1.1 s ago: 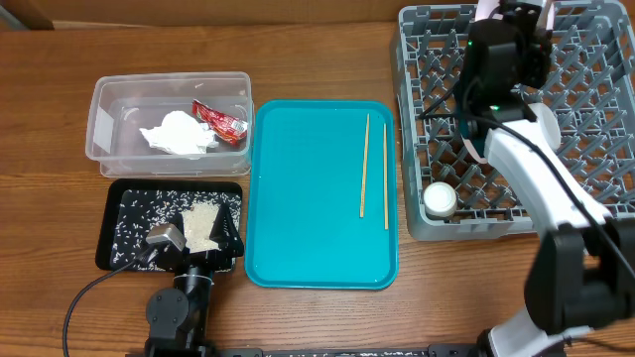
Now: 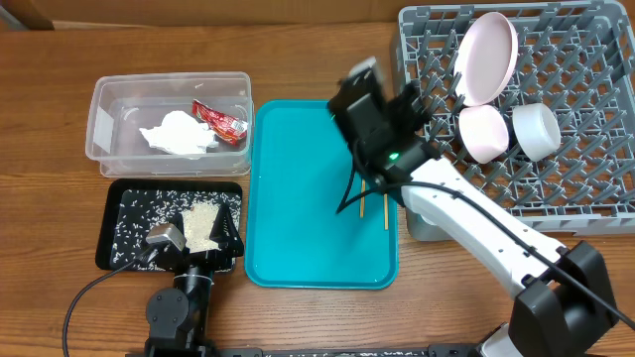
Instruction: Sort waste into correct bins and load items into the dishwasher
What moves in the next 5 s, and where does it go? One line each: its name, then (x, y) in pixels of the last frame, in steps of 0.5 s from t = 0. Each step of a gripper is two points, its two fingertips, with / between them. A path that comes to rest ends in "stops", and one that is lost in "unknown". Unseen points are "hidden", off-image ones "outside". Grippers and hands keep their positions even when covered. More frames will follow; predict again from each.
wooden chopstick: (364, 166) (363, 166) (364, 164) (389, 149) (415, 134) hidden hidden hidden hidden hidden hidden
wooden chopstick: (385, 177) (385, 177) (385, 177) (385, 177) (385, 177) (385, 177) (384, 178) (382, 169) (419, 83) (425, 129) hidden
robot's right gripper: (371, 119)/(410, 100) (347, 165)/(375, 160) (365, 189)/(365, 189) (386, 114)/(387, 114) (425, 131)/(434, 130) (360, 153)/(387, 146) (372, 184)/(389, 181) (376, 183)/(376, 183) (427, 103)/(428, 102) (398, 125)/(426, 120) (381, 172)/(437, 150)

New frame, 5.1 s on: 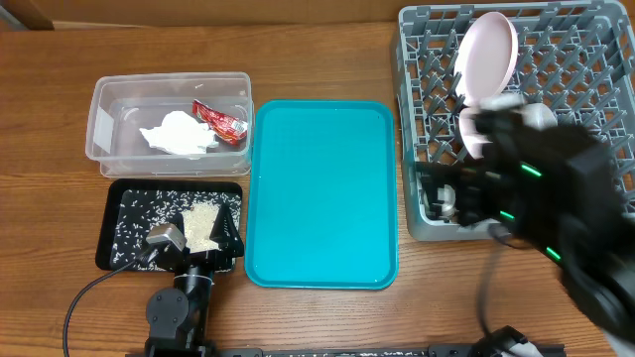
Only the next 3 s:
robot's right gripper: (420, 168)/(482, 151) (490, 160)/(556, 159) (463, 202)/(516, 200) stops

